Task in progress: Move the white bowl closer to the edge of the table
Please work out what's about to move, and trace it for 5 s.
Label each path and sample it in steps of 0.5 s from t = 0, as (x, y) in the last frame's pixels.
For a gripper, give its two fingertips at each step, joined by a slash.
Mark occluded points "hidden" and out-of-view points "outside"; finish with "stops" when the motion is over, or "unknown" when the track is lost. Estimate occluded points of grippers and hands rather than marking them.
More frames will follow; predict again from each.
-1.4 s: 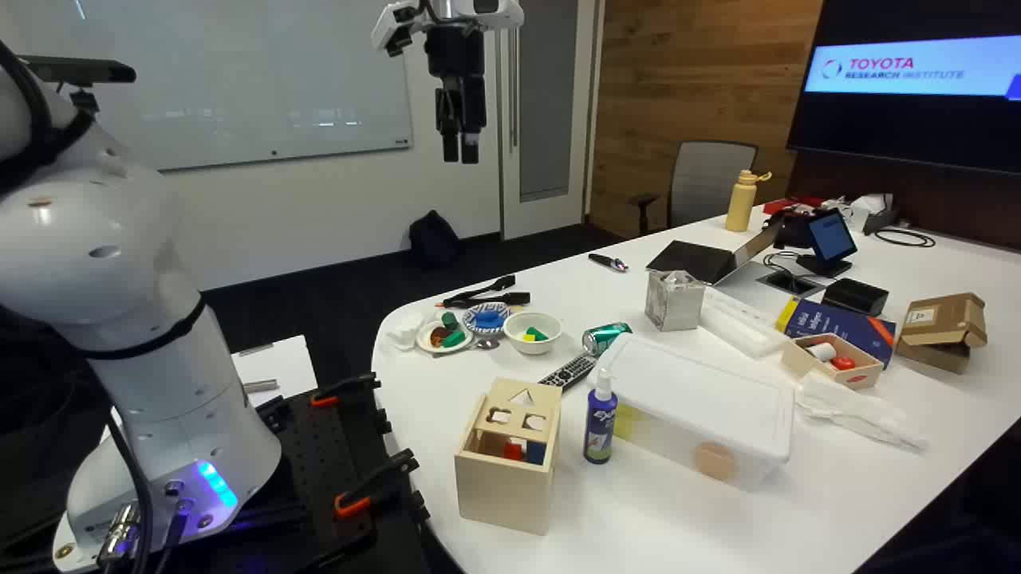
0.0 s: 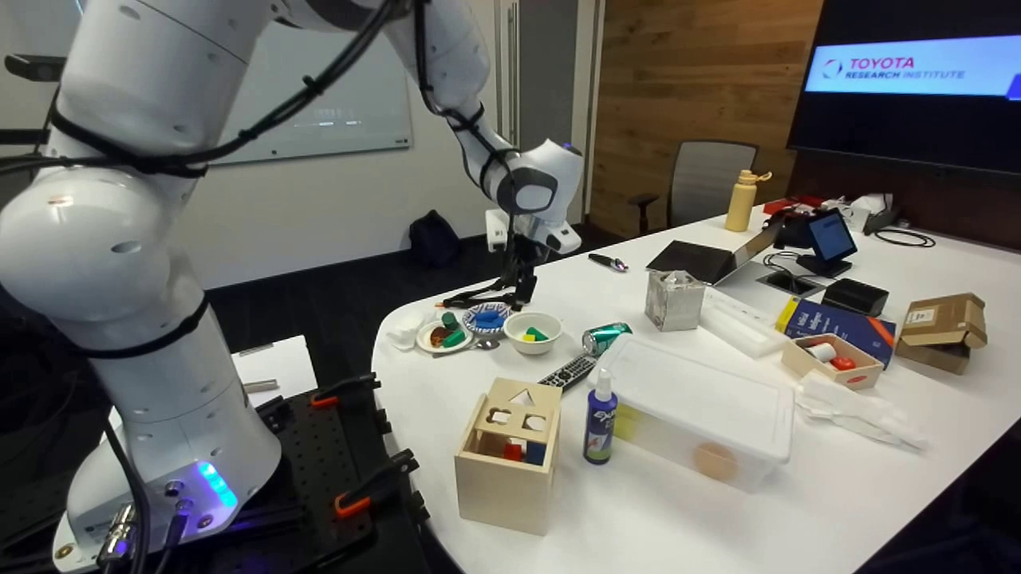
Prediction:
white bowl with colored blocks: (531, 332) (531, 332) (539, 325) (548, 320) (555, 337) (540, 351) (513, 358) (489, 364) (469, 368) (451, 373) (442, 376)
gripper: (516, 310)/(512, 286) (539, 353)/(536, 330) (561, 342)/(560, 332) (549, 329)/(549, 327) (554, 341)/(555, 339) (536, 359)/(537, 356) (503, 367)/(505, 365) (478, 376)/(480, 374) (456, 380)/(459, 378) (421, 403)/(437, 393) (432, 396)/(458, 377)

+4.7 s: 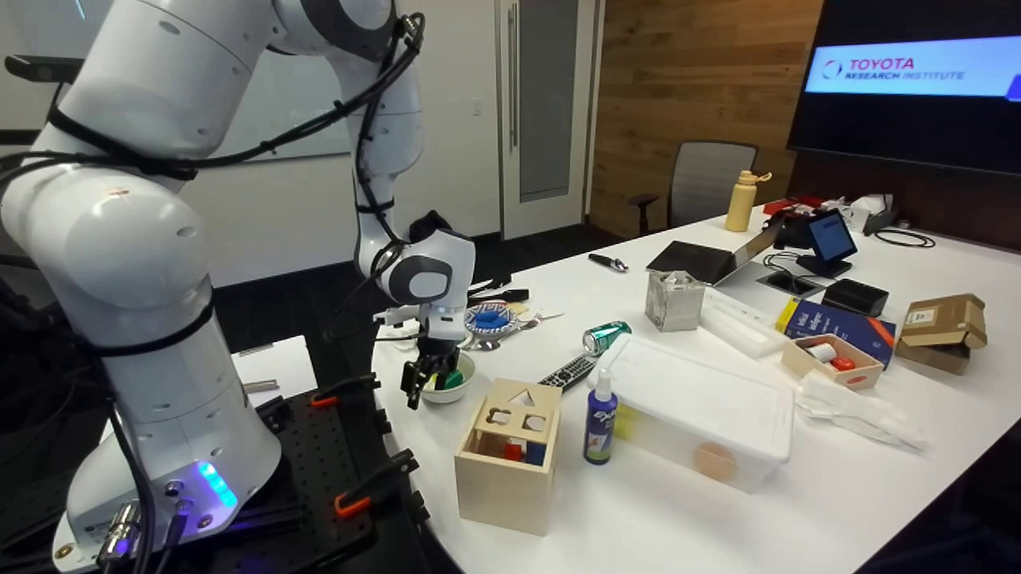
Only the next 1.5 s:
gripper: (416, 407)/(439, 393) (458, 371)/(480, 348) (497, 300)/(506, 273) unknown

